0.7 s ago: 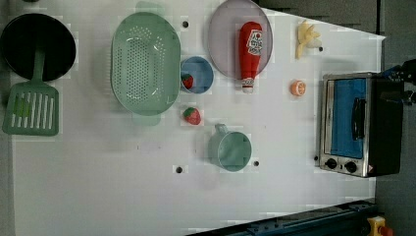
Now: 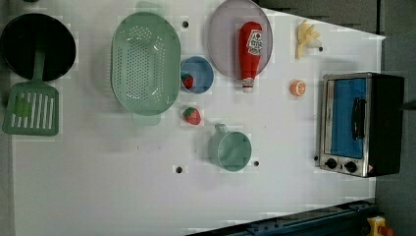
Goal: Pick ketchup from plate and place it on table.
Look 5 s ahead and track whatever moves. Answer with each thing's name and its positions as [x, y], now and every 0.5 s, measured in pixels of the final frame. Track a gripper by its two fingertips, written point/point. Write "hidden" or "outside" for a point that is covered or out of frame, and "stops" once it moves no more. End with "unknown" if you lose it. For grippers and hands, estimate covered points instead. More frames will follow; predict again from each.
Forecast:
red ketchup bottle: [250, 53] [250, 53] [250, 53] [250, 53] [249, 53] [248, 48] [251, 43] [295, 43] [340, 43] [363, 68] [338, 101]
black robot gripper: [408, 85]/[402, 106] [335, 86]/[347, 104] [278, 86]/[301, 97] [260, 73]/[279, 79] [242, 59]/[259, 61] [238, 56]/[255, 58] [238, 53]/[254, 55] [280, 52]/[299, 56] [322, 51]/[343, 56] [344, 74]/[367, 79] [322, 105]/[344, 110]

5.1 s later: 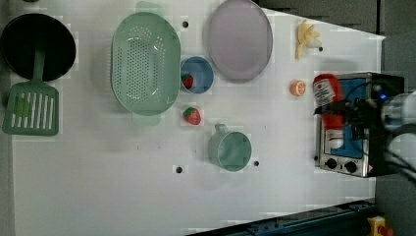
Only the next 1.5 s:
red ketchup bottle: [330, 108] [296, 119] [272, 128] [270, 129]
black robot gripper: [315, 111]/[335, 117] [282, 123]/[301, 128] [270, 120]/[287, 133] [284, 112]/[302, 128]

